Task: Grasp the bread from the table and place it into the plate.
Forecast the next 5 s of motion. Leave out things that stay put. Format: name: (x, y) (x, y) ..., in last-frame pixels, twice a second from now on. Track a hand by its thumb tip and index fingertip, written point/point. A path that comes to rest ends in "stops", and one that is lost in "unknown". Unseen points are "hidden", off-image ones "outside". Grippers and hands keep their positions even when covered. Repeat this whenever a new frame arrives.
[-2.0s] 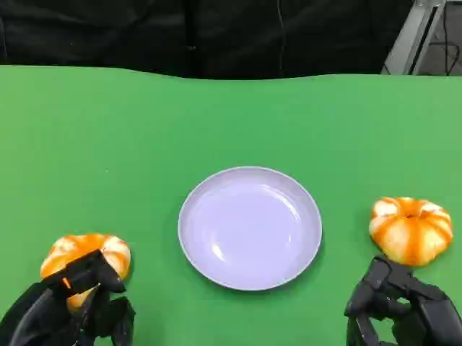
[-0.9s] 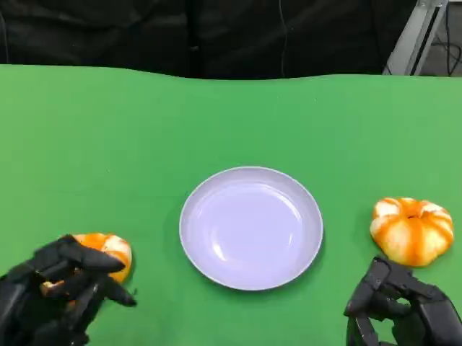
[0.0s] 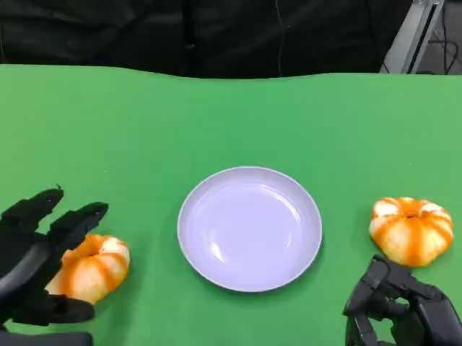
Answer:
left robot hand: (93, 311)/(107, 206) (88, 322)/(104, 229) (88, 319)/(103, 232) (87, 319)/(102, 233) (87, 319)/(101, 232) (87, 319)/(101, 232) (87, 319)/(101, 232) (85, 311)/(96, 241) (86, 302)/(98, 248) (87, 299)/(99, 248) (88, 298)/(99, 248)

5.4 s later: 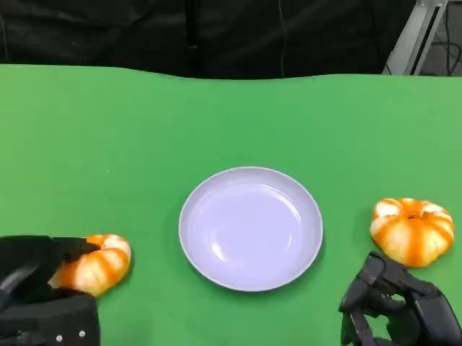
orange-striped bread roll: (88, 267) (87, 266) (95, 235) (141, 195) (192, 203) (244, 210) (252, 217) (256, 204) (229, 219) (226, 223) (237, 217)
left robot hand: (88, 297)/(100, 248) (88, 299)/(93, 252) (100, 272)/(97, 223) (142, 234)/(142, 183) (190, 238)/(195, 191) (238, 242)/(248, 199) (235, 255)/(260, 207) (243, 261)/(264, 195) (215, 261)/(237, 206) (208, 263)/(233, 210) (220, 261)/(245, 207)
right robot hand: (352, 314)/(341, 309) (352, 314)/(342, 309) (352, 313)/(341, 309) (352, 313)/(341, 309) (349, 313)/(338, 309) (345, 314)/(334, 309) stops

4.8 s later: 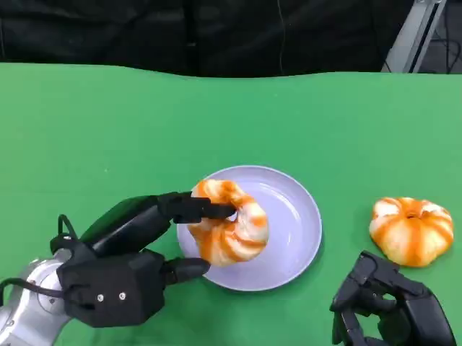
orange-striped bread roll: (228, 222) (249, 209) (244, 211) (248, 205) (246, 201) (244, 203) stops
left robot hand: (209, 265)/(235, 210) (236, 254)/(259, 201) (235, 255)/(255, 205) (238, 246)/(256, 195) (236, 245)/(254, 172) (235, 241)/(246, 205) (234, 228)/(249, 195) (201, 224)/(218, 206) (138, 273)/(126, 271) (114, 297)/(96, 306) (110, 298)/(93, 309)

